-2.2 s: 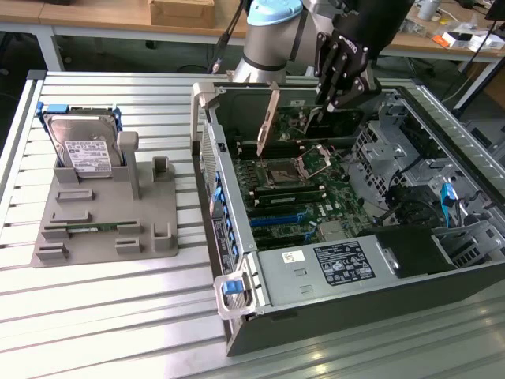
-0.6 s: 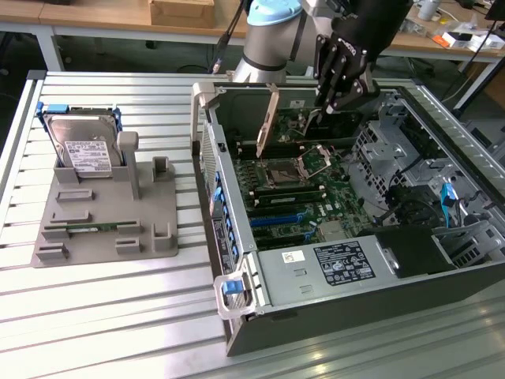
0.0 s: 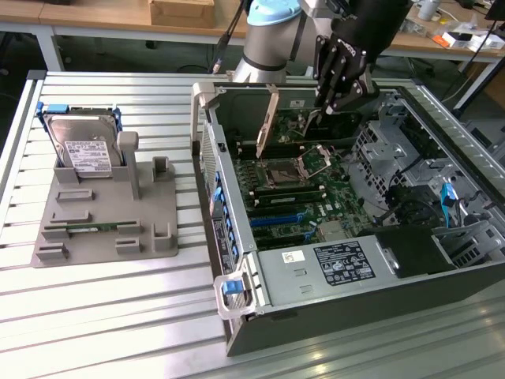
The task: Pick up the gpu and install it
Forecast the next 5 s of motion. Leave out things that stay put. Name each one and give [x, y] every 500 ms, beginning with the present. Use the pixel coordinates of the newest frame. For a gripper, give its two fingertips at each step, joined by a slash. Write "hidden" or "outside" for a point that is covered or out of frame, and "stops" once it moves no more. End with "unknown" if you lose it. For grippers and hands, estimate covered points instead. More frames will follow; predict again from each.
gripper: [317, 115]/[321, 122] [317, 115]/[321, 123] [316, 116]/[321, 124] [316, 118]/[320, 125] [315, 119]/[320, 127] [315, 121]/[319, 128] [314, 122]/[319, 129] [314, 123]/[318, 131] stops

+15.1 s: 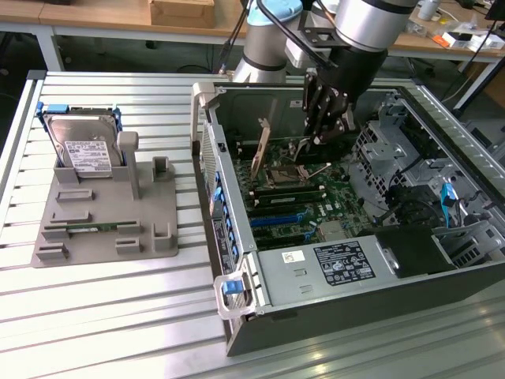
gripper: [307, 143]/[311, 150] [306, 143]/[310, 151] [306, 144]/[310, 152] [306, 145]/[310, 152] [306, 145]/[310, 153] [305, 146]/[309, 153] [305, 146]/[309, 154] [305, 147]/[309, 154] [304, 148]/[308, 156] [302, 149]/[306, 157] [300, 151]/[304, 159]

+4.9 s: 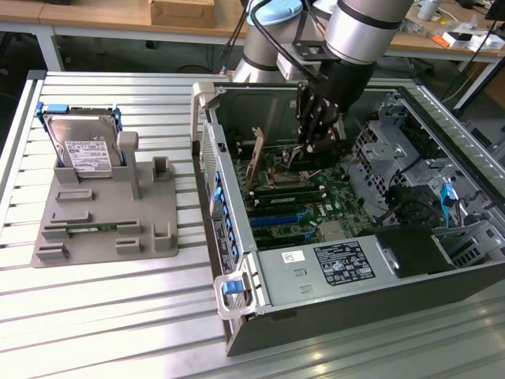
green graphics card with metal bracket: [294, 159] [294, 166] [293, 172] [292, 177] [289, 183] [285, 189] [282, 195] [281, 197] [279, 199] [277, 201] [276, 203]
gripper: [300, 151]/[304, 158] [301, 159]/[305, 166] [302, 163]/[305, 171] [302, 171]/[305, 179] [300, 178]/[304, 186] [295, 182]/[299, 190] [291, 189]/[295, 197] [285, 193]/[288, 202] [284, 197]/[287, 205] stops

